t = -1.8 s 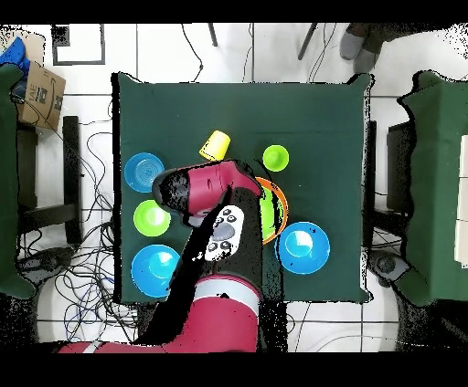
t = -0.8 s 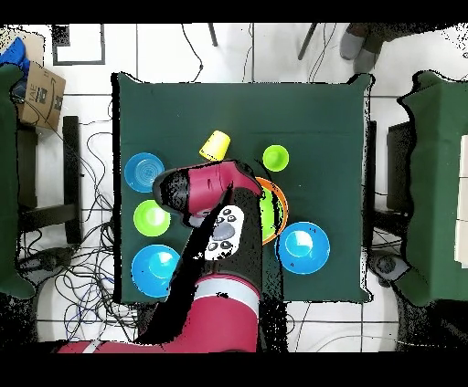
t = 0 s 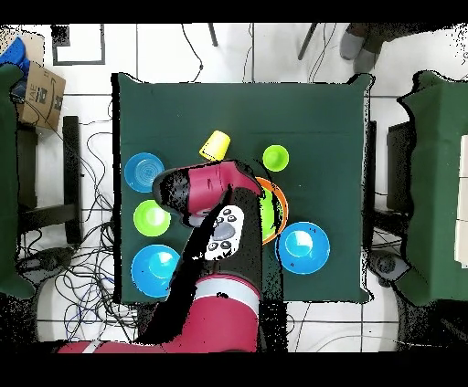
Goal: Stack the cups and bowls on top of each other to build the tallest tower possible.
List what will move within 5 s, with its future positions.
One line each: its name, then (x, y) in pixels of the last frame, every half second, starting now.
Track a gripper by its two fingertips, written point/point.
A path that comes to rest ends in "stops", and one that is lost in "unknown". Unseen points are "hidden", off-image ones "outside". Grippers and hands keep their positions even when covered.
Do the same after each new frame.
large green bowl: (254, 210) (254, 210) (254, 210) (254, 210) (254, 210) (254, 202) (256, 196) (257, 193) stops
gripper: (229, 215)/(229, 215) (229, 215)/(229, 215) (229, 215)/(229, 215) (229, 215)/(229, 215) (229, 214)/(229, 214) (229, 205)/(229, 205) (229, 198)/(229, 198) (228, 195)/(230, 195) (222, 194)/(236, 195) stops

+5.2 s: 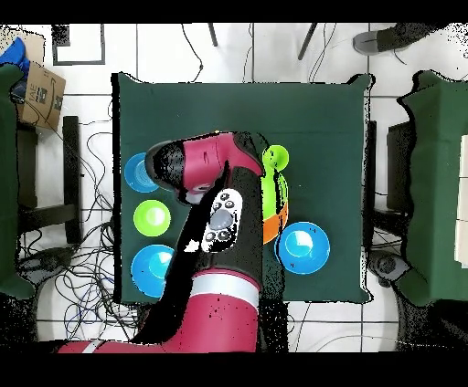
gripper: (223, 194)/(237, 195) (224, 190)/(238, 192) (223, 172)/(237, 174) (225, 142)/(238, 144) (225, 126)/(239, 128) (223, 122)/(236, 124) (224, 125)/(237, 126) (226, 120)/(239, 122) (231, 118)/(244, 119) (241, 120)/(254, 122) (252, 126)/(264, 128)

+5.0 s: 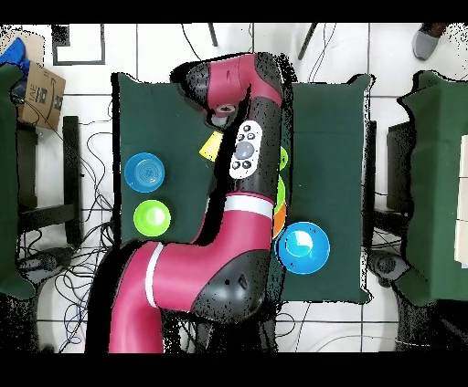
gripper: (250, 126)/(263, 128) (259, 128)/(272, 130) (265, 134)/(278, 136) (276, 146)/(289, 148) (277, 148)/(290, 151) (278, 152)/(290, 155) (277, 157)/(290, 160) (272, 164)/(284, 167) (264, 164)/(277, 167) (246, 157)/(259, 161) (238, 148)/(250, 153)

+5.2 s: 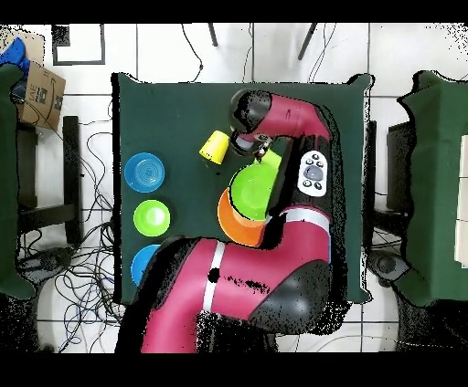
large green bowl: (258, 192) (257, 196) (258, 200) stops
green cup: (274, 161) (284, 169) (286, 170) (288, 170) hidden hidden (305, 164) (305, 165) (307, 167) (309, 176) (309, 179)
gripper: (245, 151)/(257, 157) (251, 165)/(262, 171) (255, 170)/(267, 175) (264, 173)/(277, 177) (275, 163)/(288, 165) (286, 149)/(298, 151) (290, 136)/(302, 137) (290, 134)/(303, 135) (289, 147)/(301, 148) (292, 162)/(304, 163) (301, 162)/(312, 162)

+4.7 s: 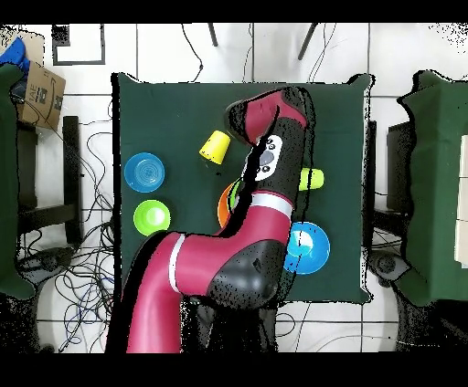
gripper: (298, 163)/(310, 163) (306, 158)/(318, 158) (311, 155)/(324, 154) (308, 154)/(322, 153) (301, 160)/(315, 160) (296, 167)/(310, 167) (297, 163)/(310, 164) (295, 162)/(308, 163) (293, 162)/(307, 163) (293, 163)/(306, 164) (291, 165)/(304, 165)

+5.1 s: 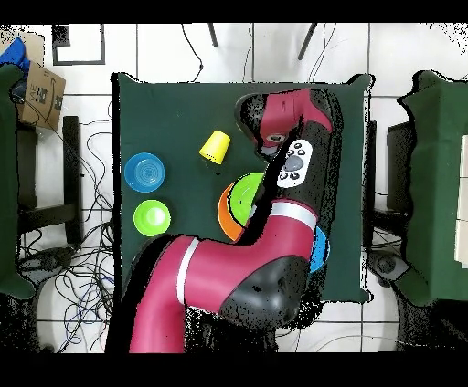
green cup: hidden (309, 180) (309, 180) (309, 179) (311, 178) (314, 180) (317, 183) (319, 185) hidden hidden hidden
gripper: (291, 165)/(304, 165) (294, 169)/(307, 168) (299, 172)/(311, 170) (305, 171)/(317, 169) (308, 168)/(320, 166) (317, 174)/(329, 172) (319, 188)/(331, 186) (316, 193)/(329, 191) (320, 192)/(328, 191) (326, 189)/(326, 189) (324, 182)/(324, 182)

